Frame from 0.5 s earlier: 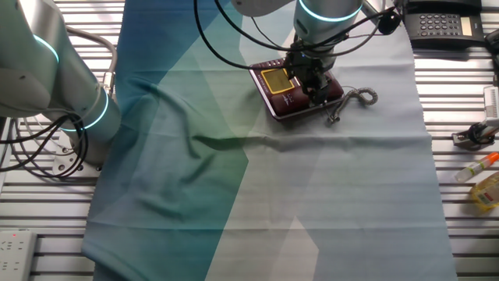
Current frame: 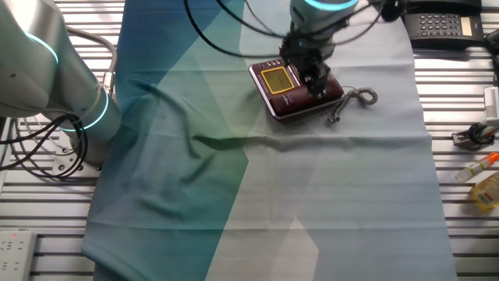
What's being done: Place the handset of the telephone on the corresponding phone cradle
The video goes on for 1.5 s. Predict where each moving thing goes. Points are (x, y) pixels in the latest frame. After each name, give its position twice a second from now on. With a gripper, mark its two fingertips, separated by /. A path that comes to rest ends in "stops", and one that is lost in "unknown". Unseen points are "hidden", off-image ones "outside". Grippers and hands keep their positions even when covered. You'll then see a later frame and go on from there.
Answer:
gripper: (288, 66)/(309, 91) (284, 36)/(303, 64) (286, 8)/(295, 26) (294, 12)/(295, 15)

